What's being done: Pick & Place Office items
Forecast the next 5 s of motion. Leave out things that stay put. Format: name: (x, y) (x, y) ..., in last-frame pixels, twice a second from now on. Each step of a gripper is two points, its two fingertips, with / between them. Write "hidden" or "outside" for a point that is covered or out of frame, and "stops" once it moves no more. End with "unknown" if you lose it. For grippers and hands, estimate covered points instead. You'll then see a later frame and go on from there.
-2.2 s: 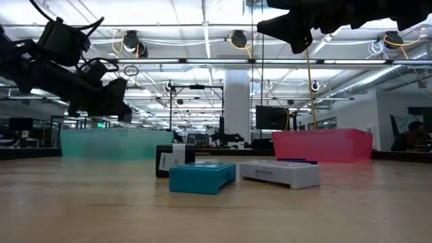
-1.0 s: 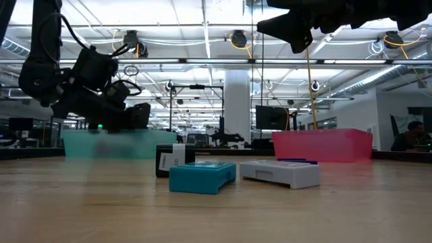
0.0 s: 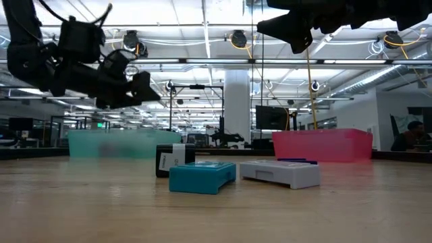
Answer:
black box with white label: (175, 161) (175, 161) (175, 161) (175, 161) (175, 161) (175, 161) (175, 161) (175, 161) (175, 161) (175, 159) (175, 136)
robot's left gripper: (143, 103)/(161, 98) (147, 75)/(159, 62) (145, 47)/(143, 15) (149, 3)/outside (155, 24)/outside (158, 33)/outside (168, 60)/(163, 18) (189, 119)/(191, 104) (188, 161)/(196, 159) (187, 163)/(195, 165) (187, 153)/(189, 151)
robot's right gripper: outside/(256, 23) outside/(256, 23) (268, 4)/(259, 26) outside/(299, 16) (348, 12)/(326, 35) (358, 24)/(336, 43) (364, 19)/(342, 35) stops

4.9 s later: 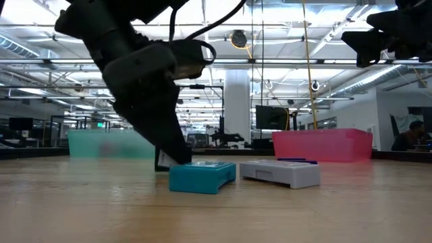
black box with white label: (173, 156) (182, 59) (148, 78) (138, 98) (137, 113) (149, 120) (148, 138) (146, 150) stops
robot's left gripper: (187, 162)/(191, 162) (195, 68)/(200, 64) (152, 81)/(159, 79) (136, 101)/(143, 97) (141, 112)/(148, 109) (153, 119)/(160, 117) (154, 129)/(162, 127) (152, 129)/(165, 126) (160, 102)/(170, 97) (160, 72)/(166, 60) (144, 47)/(144, 32)

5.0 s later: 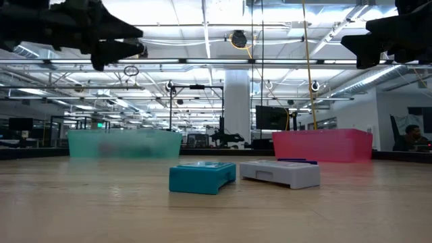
robot's left gripper: (144, 47)/(144, 32) (118, 63)/(115, 49) (107, 58)/(96, 40) (102, 60)/(88, 41) stops
robot's right gripper: (363, 27)/(341, 40) (363, 27)/(341, 40) (363, 26)/(341, 40) (364, 8)/(342, 29) outside/(343, 17) (350, 8)/(335, 32) outside/(306, 25) (286, 115)/(276, 118) (284, 152)/(278, 148) (280, 123)/(278, 128) (278, 146)/(290, 154)

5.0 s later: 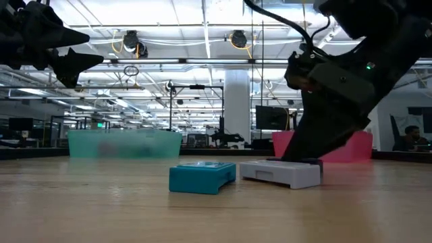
dark blue flat case: (294, 167) (294, 167) (294, 167) (296, 158) (296, 105) (294, 28) (308, 56) (308, 79) (307, 92) (313, 111) (326, 135)
robot's right gripper: (278, 146)/(290, 154) (293, 159)/(298, 158) (295, 160)/(297, 158) (296, 158)/(295, 156) (289, 93)/(286, 99) (295, 23)/(290, 35) (312, 63)/(309, 70) (310, 74)/(313, 78) (303, 92)/(309, 93) (313, 110)/(321, 111) (328, 131)/(336, 131)

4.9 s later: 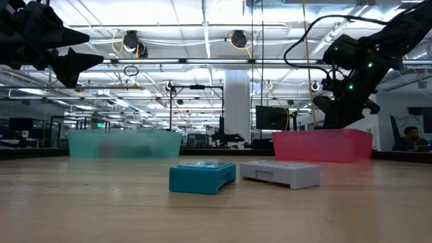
dark blue flat case: (326, 132) (327, 145) (326, 150) hidden hidden hidden hidden hidden hidden hidden hidden
white flat case: (279, 174) (279, 174) (279, 174) (279, 174) (279, 174) (279, 174) (279, 174) (268, 172) (256, 168) (261, 165) (261, 165)
robot's right gripper: (327, 128)/(335, 128) (323, 131)/(333, 131) (320, 129)/(330, 129) (297, 117)/(306, 121) (271, 72)/(275, 83) (271, 23)/(265, 41) (263, 99)/(244, 106) (276, 149)/(243, 146) (268, 156)/(248, 143) (260, 126)/(252, 122) (256, 142)/(252, 140)

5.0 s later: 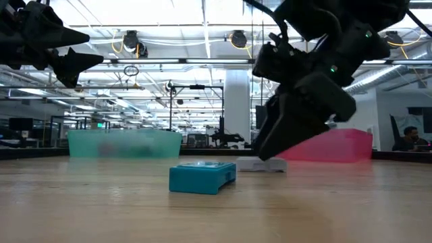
white flat case: (261, 165) (261, 164) (261, 164) (260, 164) (261, 162) (269, 112) (276, 62) (294, 85) (301, 101) (304, 109) (311, 114)
robot's right gripper: (256, 142)/(252, 140) (266, 155)/(262, 151) (268, 156)/(264, 153) (267, 155)/(264, 154) (268, 151)/(265, 150) (268, 98)/(265, 103) (284, 57)/(280, 66) (307, 85)/(305, 91) (307, 98)/(309, 102) (306, 108)/(311, 110) (316, 115)/(324, 117)

